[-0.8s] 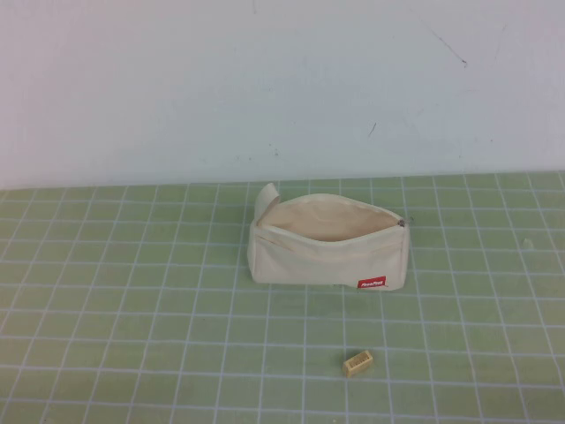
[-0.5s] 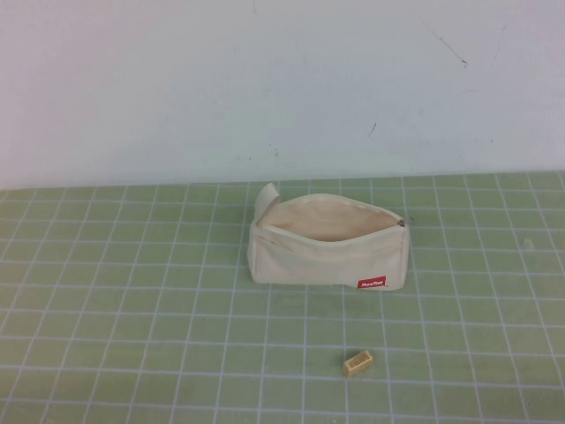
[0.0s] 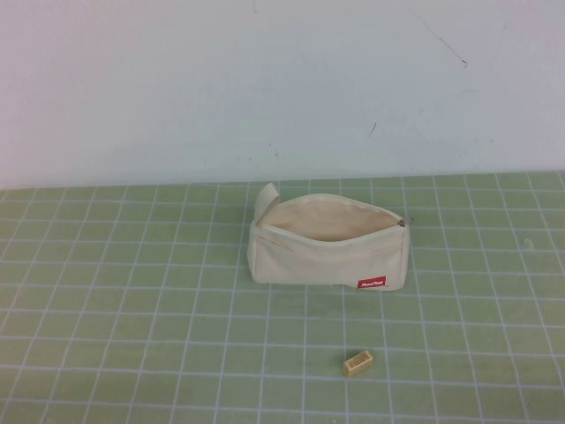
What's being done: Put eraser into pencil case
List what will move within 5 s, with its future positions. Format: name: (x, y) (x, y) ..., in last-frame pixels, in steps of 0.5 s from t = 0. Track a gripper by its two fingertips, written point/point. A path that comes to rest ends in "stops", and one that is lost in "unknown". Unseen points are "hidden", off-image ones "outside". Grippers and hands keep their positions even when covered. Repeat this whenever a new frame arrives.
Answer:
robot's right gripper: outside outside outside outside outside (416, 365)/(415, 360) (365, 373)/(355, 330) (359, 368)/(357, 358) (329, 202)/(330, 193) (347, 202)/(356, 175) (475, 49)/(475, 48)

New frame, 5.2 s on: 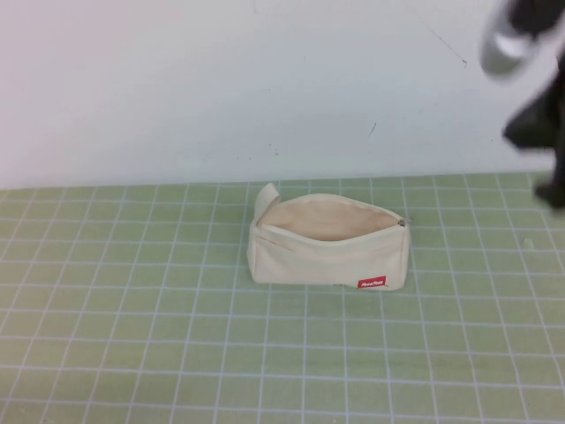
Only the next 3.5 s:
robot's right gripper: (508, 143)/(508, 142) (532, 303)/(532, 303) (548, 365)/(548, 365) outside outside outside outside outside

